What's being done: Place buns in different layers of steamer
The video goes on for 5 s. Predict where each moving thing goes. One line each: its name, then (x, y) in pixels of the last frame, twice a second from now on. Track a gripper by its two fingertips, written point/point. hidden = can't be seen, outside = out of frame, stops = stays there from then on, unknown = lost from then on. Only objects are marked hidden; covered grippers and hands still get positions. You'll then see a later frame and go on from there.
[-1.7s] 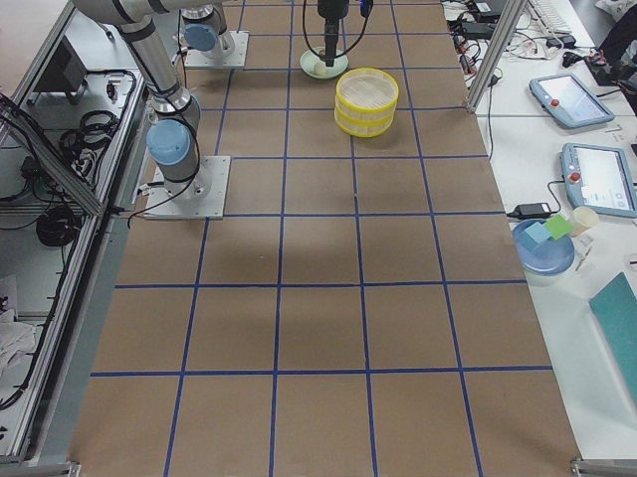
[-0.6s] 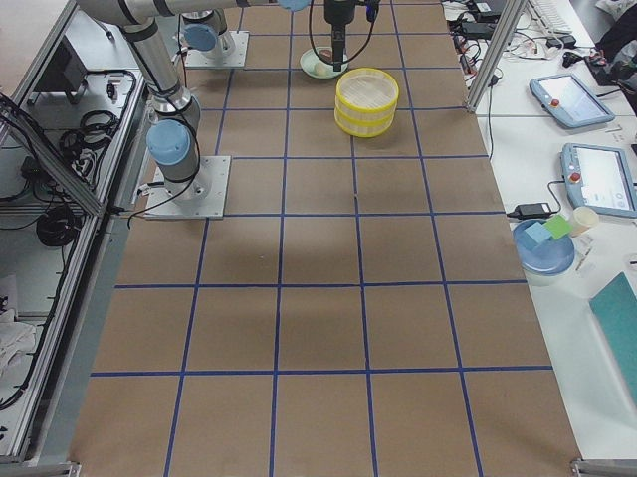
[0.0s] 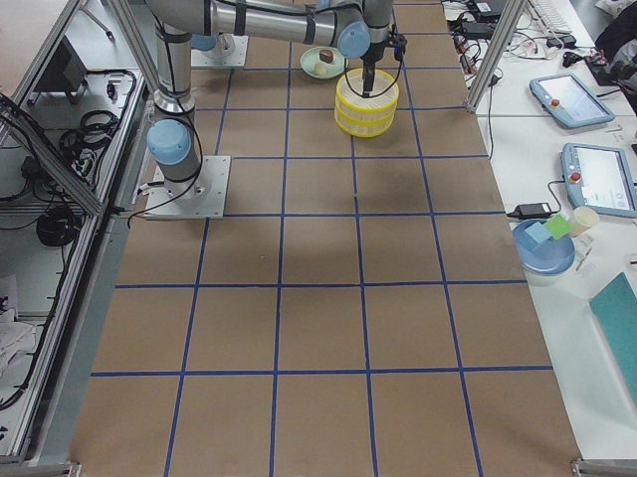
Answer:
yellow steamer layer: (366, 95) (366, 95) (365, 95) (363, 95) (361, 95) (356, 95) (352, 95) (347, 95) stops
robot's left gripper: outside outside (331, 12)/(330, 24) (329, 30)/(322, 40) (330, 45)/(321, 53) (329, 55)/(321, 62) (328, 60)/(320, 67) (326, 63)/(318, 70) (323, 68)/(320, 70) (330, 60)/(330, 60) (341, 47)/(341, 47)
robot's right gripper: (364, 80)/(364, 98) (366, 103)/(366, 120) (366, 109)/(365, 116) (366, 112)/(366, 113) (362, 117)/(362, 119) (354, 121)/(354, 123) (350, 120)/(350, 122) stops

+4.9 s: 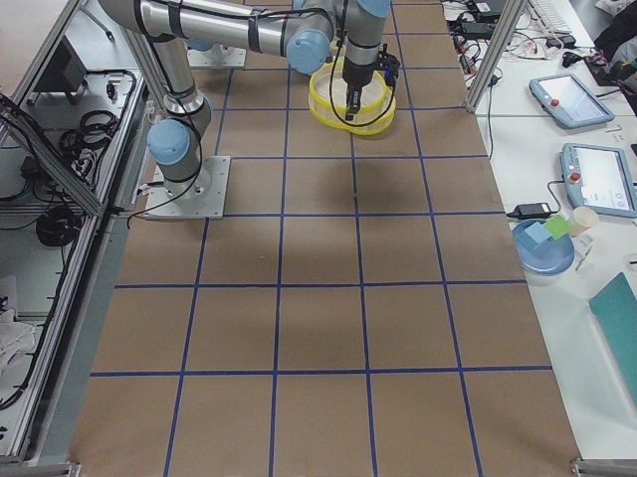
yellow steamer layer: (346, 94) (346, 94) (346, 94) (345, 94) (345, 93) (344, 93) (344, 93) (344, 93) (344, 93) (352, 93) (364, 92)
robot's left gripper: (339, 47)/(339, 48) (356, 56)/(356, 56) (370, 69)/(370, 69) (372, 82)/(372, 82) (372, 80)/(373, 83) (369, 57)/(370, 65) (358, 31)/(356, 44) (340, 35)/(334, 48) (337, 41)/(328, 52) (335, 47)/(326, 57) (332, 50)/(322, 60)
robot's right gripper: (349, 118)/(349, 120) (349, 117)/(349, 119) (349, 117)/(349, 119) (349, 117)/(349, 119) (346, 117)/(346, 119) (346, 117)/(346, 119) (346, 116)/(346, 118) (345, 116)/(345, 118) (345, 116)/(345, 118) (348, 112)/(347, 114) (360, 109)/(359, 110)

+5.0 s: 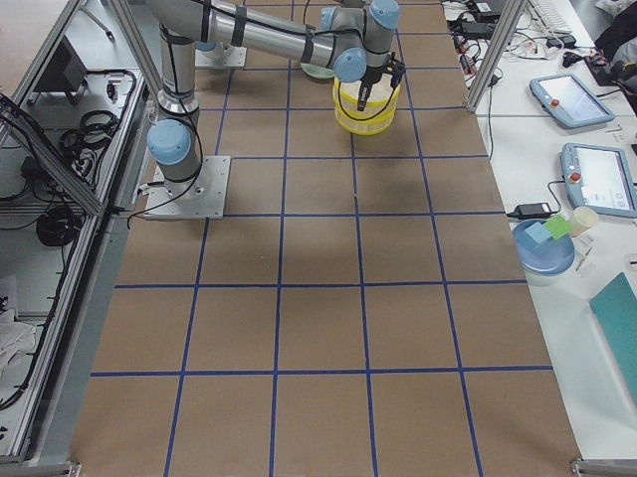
robot's left gripper: (331, 50)/(322, 60) (329, 54)/(321, 62) (329, 55)/(327, 57) (334, 47)/(333, 48) (338, 41)/(337, 42) (338, 40)/(337, 41) (338, 41)/(337, 42) (338, 40)/(338, 41) (338, 40)/(338, 41) (343, 42)/(342, 43) (358, 45)/(358, 46)
robot's right gripper: (360, 109)/(360, 110) (362, 110)/(361, 111) (362, 111)/(362, 113) (363, 113)/(363, 114) (365, 112)/(365, 113) (364, 111)/(363, 113) (361, 117)/(361, 118) (361, 117)/(361, 118) (366, 88)/(362, 102) (349, 55)/(343, 74) (340, 49)/(336, 68)

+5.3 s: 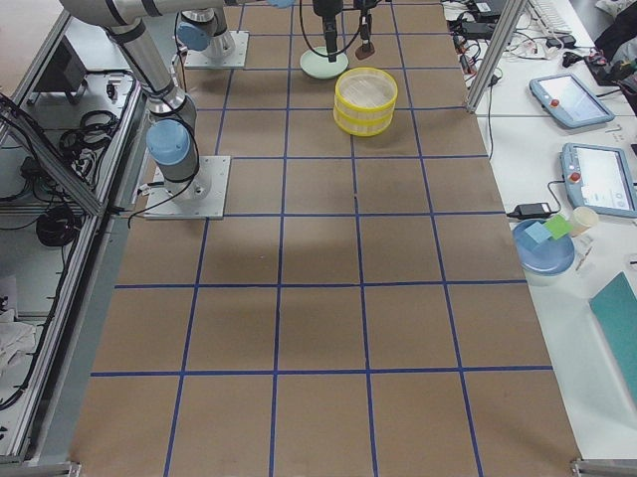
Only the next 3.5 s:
brown bun: (365, 51) (366, 66) (367, 71) (367, 74) (365, 75) (363, 76) stops
robot's left gripper: (366, 52)/(366, 53) (367, 67)/(367, 67) (370, 66)/(369, 69) (367, 47)/(366, 56) (354, 22)/(354, 35) outside/(343, 8) outside outside

